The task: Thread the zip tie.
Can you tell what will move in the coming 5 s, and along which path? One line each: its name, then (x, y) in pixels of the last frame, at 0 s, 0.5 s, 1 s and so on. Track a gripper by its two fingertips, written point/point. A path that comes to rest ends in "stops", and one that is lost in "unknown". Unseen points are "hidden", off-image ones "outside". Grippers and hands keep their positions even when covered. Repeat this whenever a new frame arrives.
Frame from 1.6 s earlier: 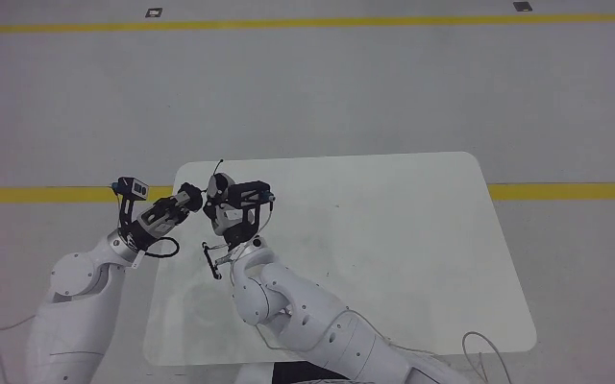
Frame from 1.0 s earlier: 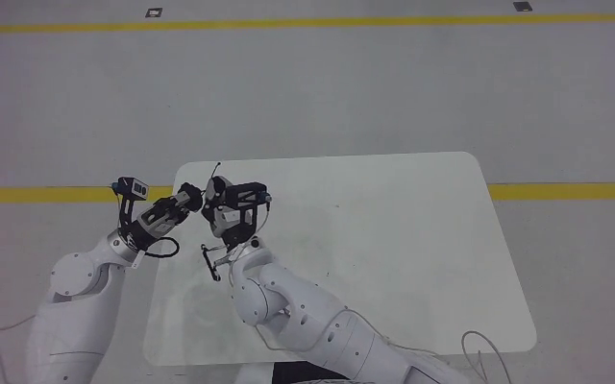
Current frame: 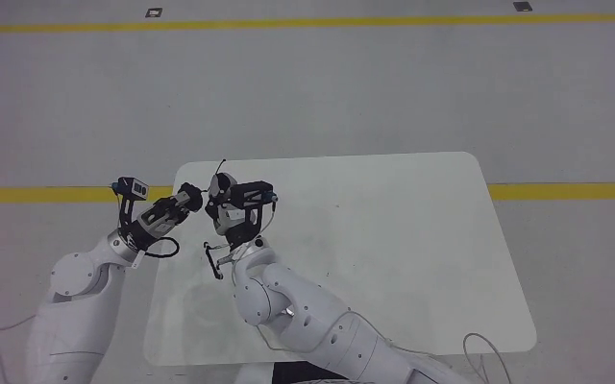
black zip tie: (215, 175) (215, 174) (214, 174) (215, 174) (215, 174) (215, 174) (214, 174) (213, 176) (212, 179) (209, 182) (209, 186)
robot's right gripper: (213, 176)/(213, 176) (212, 175)/(212, 175) (211, 175)/(212, 175) (211, 175)/(211, 175) (213, 174)/(214, 174) (212, 174)/(213, 174) (212, 175)/(212, 175) (211, 177)/(211, 177) (209, 180)/(210, 180) (208, 184)/(208, 184) (206, 188)/(207, 188)

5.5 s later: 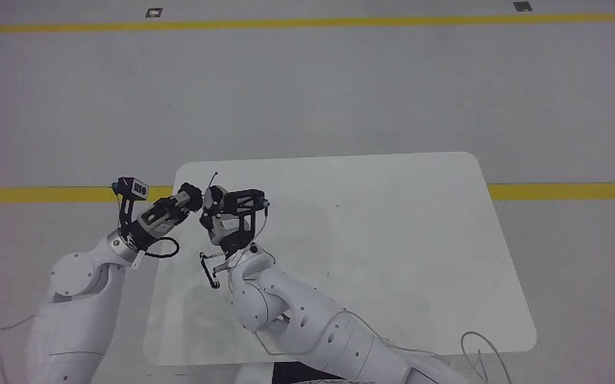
black zip tie: (208, 187) (212, 186) (209, 185) (194, 182) stops
robot's left gripper: (199, 190)/(199, 189) (199, 190)/(199, 189) (199, 188)/(199, 188) (190, 194)/(189, 193) (179, 187)/(178, 186) (188, 190)/(188, 189) (195, 194)/(194, 194) stops
robot's right gripper: (206, 189)/(206, 189) (205, 188)/(222, 186) (202, 207)/(260, 193) (202, 207)/(261, 193) (193, 220)/(230, 217) (197, 215)/(218, 224) (209, 197)/(200, 226) (223, 183)/(199, 218) (206, 189)/(195, 206) (201, 190)/(195, 201) (201, 192)/(200, 194)

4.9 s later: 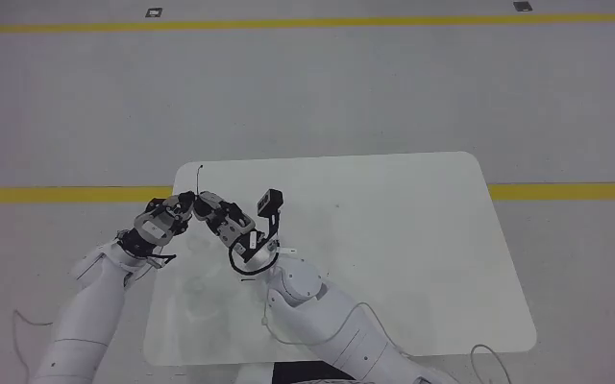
black zip tie: (197, 184) (190, 180) (189, 180) (189, 180) (194, 188) (202, 198) (208, 202) (213, 204) (212, 210) (209, 210) (206, 208)
robot's right gripper: (201, 192)/(199, 195) (202, 194)/(202, 194) (204, 194)/(204, 194) (203, 193)/(201, 196) (201, 196)/(201, 196) (209, 200)/(209, 201) (214, 202)/(214, 202) (219, 203)/(218, 203) (225, 204)/(225, 204) (276, 177)/(254, 199) (286, 174)/(260, 197)

